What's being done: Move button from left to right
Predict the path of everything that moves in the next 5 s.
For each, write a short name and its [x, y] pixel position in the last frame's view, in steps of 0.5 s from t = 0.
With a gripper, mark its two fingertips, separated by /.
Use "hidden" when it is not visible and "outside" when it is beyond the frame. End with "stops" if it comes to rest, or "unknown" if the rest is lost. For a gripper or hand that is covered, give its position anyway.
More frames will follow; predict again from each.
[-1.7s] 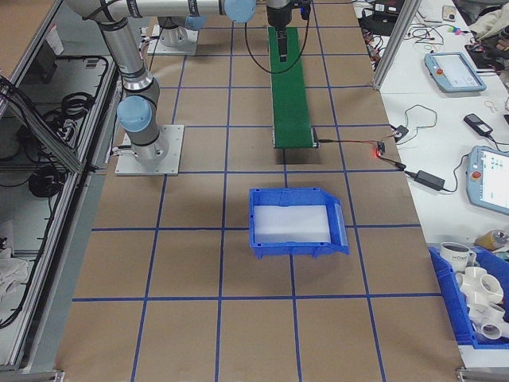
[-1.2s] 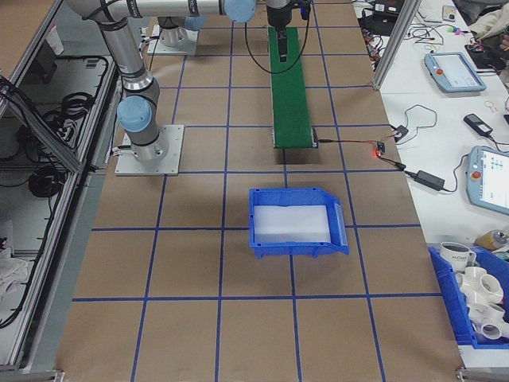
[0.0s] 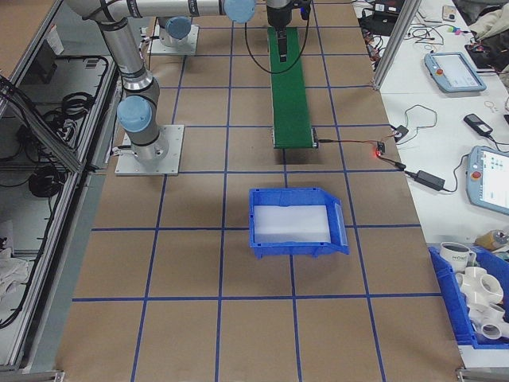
robot's left gripper: outside [285, 1]/[285, 2] [285, 9]/[284, 10] [282, 16]/[280, 16] [282, 28]/[280, 28] [288, 33]/[282, 32] [295, 33]/[277, 32] [295, 33]/[278, 33] [296, 30]/[279, 31] [294, 19]/[277, 24] [287, 7]/[275, 17]

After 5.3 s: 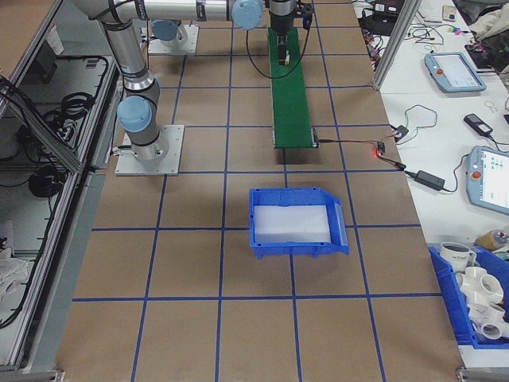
green push button: [285, 59] [286, 65] [286, 72] [287, 79] [288, 87] [288, 94] [289, 100] [289, 106] [289, 117] [289, 138] [289, 159]
robot's left gripper: [281, 6]/[274, 17] outside/[274, 7] outside outside outside outside outside stops
robot's right gripper: [283, 49]/[283, 65] [290, 60]/[290, 77] [297, 73]/[296, 91] [294, 79]/[292, 97] [297, 77]/[293, 96] [297, 79]/[292, 98] [294, 89]/[291, 106] [292, 103]/[290, 109] [292, 109]/[292, 115] [301, 107]/[300, 114] [292, 147]/[292, 155]

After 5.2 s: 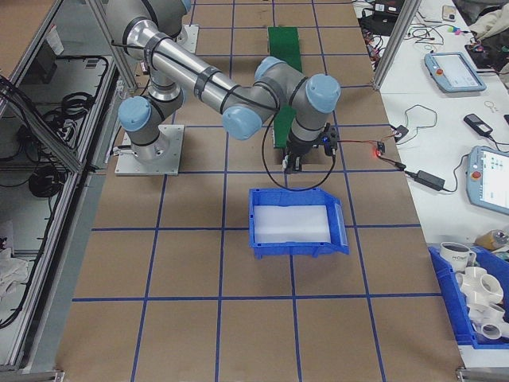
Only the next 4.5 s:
green push button: [289, 166] [291, 188] [293, 210] [293, 220] [291, 220] stops
robot's right gripper: [287, 165]/[288, 173] [290, 200]/[290, 209] [292, 211]/[293, 220] [290, 216]/[291, 225] [290, 215]/[291, 224] [291, 203]/[293, 222] [282, 152]/[283, 174] [283, 85]/[281, 103] [277, 46]/[277, 62] [277, 40]/[278, 57]

